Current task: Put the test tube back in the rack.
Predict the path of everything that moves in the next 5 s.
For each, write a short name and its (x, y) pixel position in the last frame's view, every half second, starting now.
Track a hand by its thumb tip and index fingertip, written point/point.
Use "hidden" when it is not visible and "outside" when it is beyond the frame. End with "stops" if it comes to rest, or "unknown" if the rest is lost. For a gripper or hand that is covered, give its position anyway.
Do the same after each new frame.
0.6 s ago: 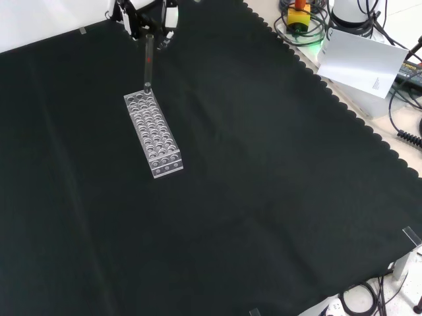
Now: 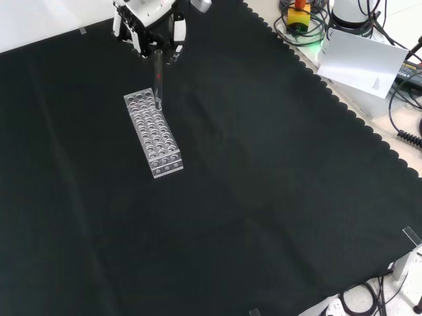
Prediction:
clear glass test tube: (158, 80) (162, 87) (167, 93) (165, 98) (163, 105) (161, 109) (160, 112) (162, 115) (163, 117) stops
white and black robot hand: (169, 62)/(154, 58) (172, 69)/(157, 66) (175, 76)/(160, 73) (174, 81)/(158, 81) (171, 88)/(155, 89) (169, 94)/(153, 96) (168, 97)/(152, 99) (170, 100)/(154, 102) (171, 103)/(155, 106) (170, 105)/(154, 109) (168, 107)/(153, 111)

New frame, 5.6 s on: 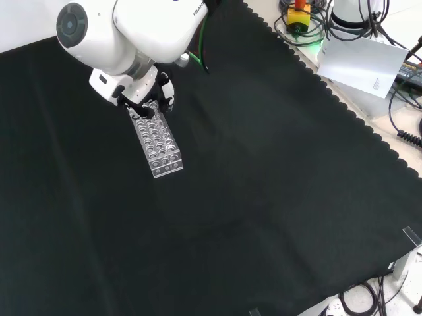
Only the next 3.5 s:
clear glass test tube: (160, 122) (167, 126) (174, 131) stops
white and black robot hand: (166, 110)/(151, 114) (175, 113)/(160, 117) (182, 118)/(167, 121) (187, 120)/(172, 124) (186, 120)/(155, 132) (186, 117)/(139, 135) (185, 100)/(130, 111) (183, 81)/(121, 83)

